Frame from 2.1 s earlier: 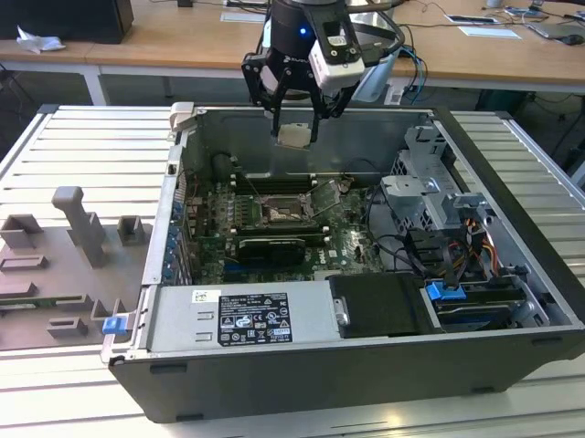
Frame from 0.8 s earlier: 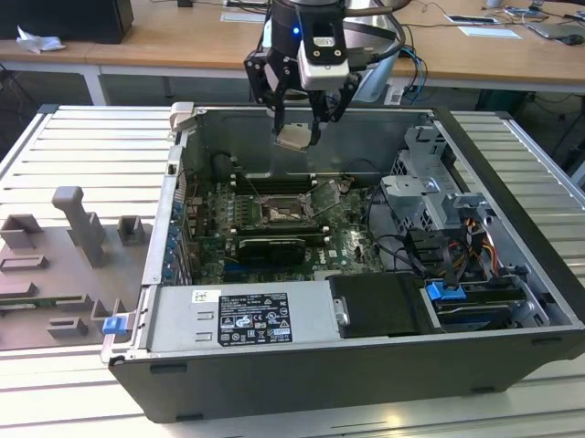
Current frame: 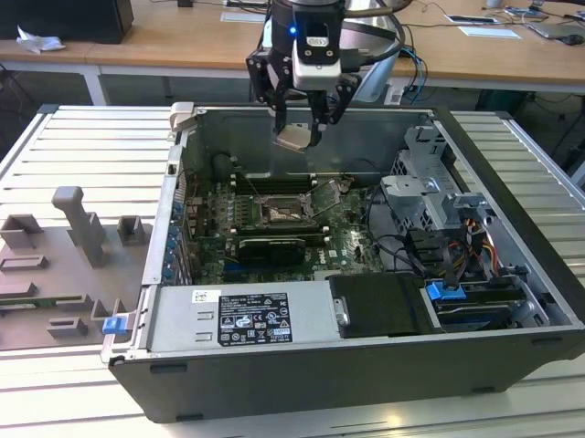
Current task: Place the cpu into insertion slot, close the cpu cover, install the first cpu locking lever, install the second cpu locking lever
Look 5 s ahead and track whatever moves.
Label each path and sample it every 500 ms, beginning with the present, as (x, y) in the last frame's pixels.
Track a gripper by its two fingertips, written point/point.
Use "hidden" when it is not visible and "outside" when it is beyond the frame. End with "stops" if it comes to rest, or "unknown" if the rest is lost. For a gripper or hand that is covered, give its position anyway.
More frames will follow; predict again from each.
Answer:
gripper: (313, 147)/(283, 137) (313, 148)/(284, 137) (313, 149)/(285, 137) (313, 150)/(286, 137) (313, 151)/(287, 138) (312, 152)/(288, 138) (312, 153)/(289, 138) (311, 155)/(291, 138) (310, 157)/(293, 139) stops

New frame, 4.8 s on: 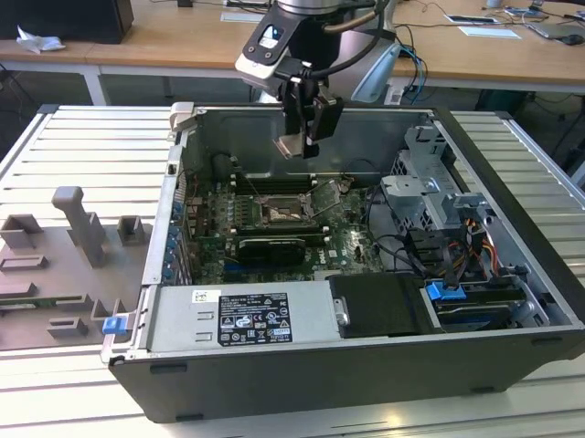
silver square CPU: (293, 145) (293, 149) (293, 152) (293, 156) (292, 161) (292, 166) (292, 171) (292, 175) (290, 184) (290, 189) (289, 194)
gripper: (309, 159)/(294, 141) (308, 164)/(294, 146) (307, 167)/(295, 148) (305, 170)/(296, 151) (304, 176)/(297, 156) (303, 182)/(296, 162) (302, 187)/(296, 167) (302, 191)/(296, 172) (301, 199)/(295, 179) (300, 205)/(295, 185) (299, 210)/(294, 190)

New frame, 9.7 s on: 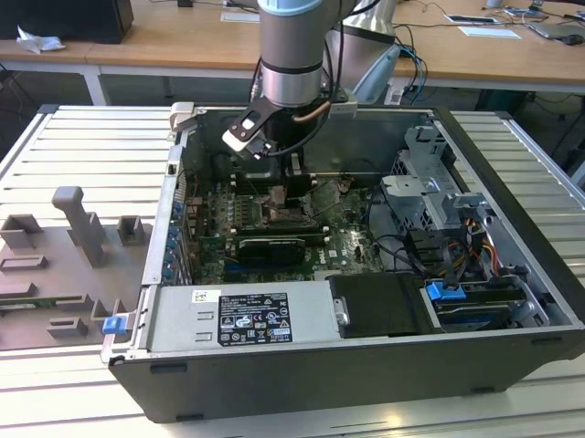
silver square CPU: (283, 195) (283, 196) (283, 199) (283, 204) (282, 206) stops
gripper: (292, 210)/(287, 191) (291, 210)/(287, 192) (291, 213)/(287, 194) (290, 217)/(287, 199) (290, 220)/(287, 202) stops

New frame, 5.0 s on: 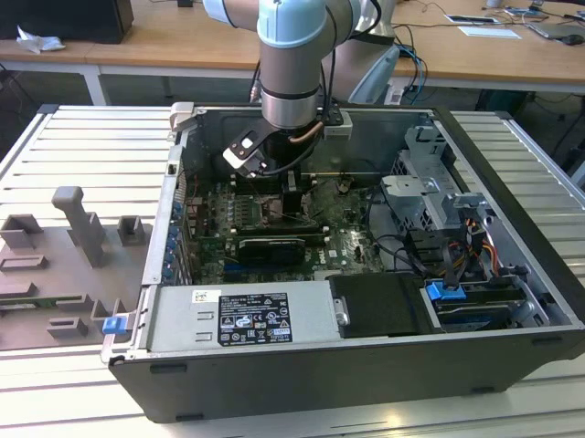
gripper: (290, 223)/(287, 202) (290, 221)/(287, 201) (290, 216)/(288, 201) (289, 209)/(289, 207) (289, 207)/(289, 207) (289, 206)/(289, 206) (296, 206)/(296, 206) (302, 206)/(301, 206) (302, 204)/(302, 204) (303, 201)/(303, 201) (309, 200)/(309, 200)

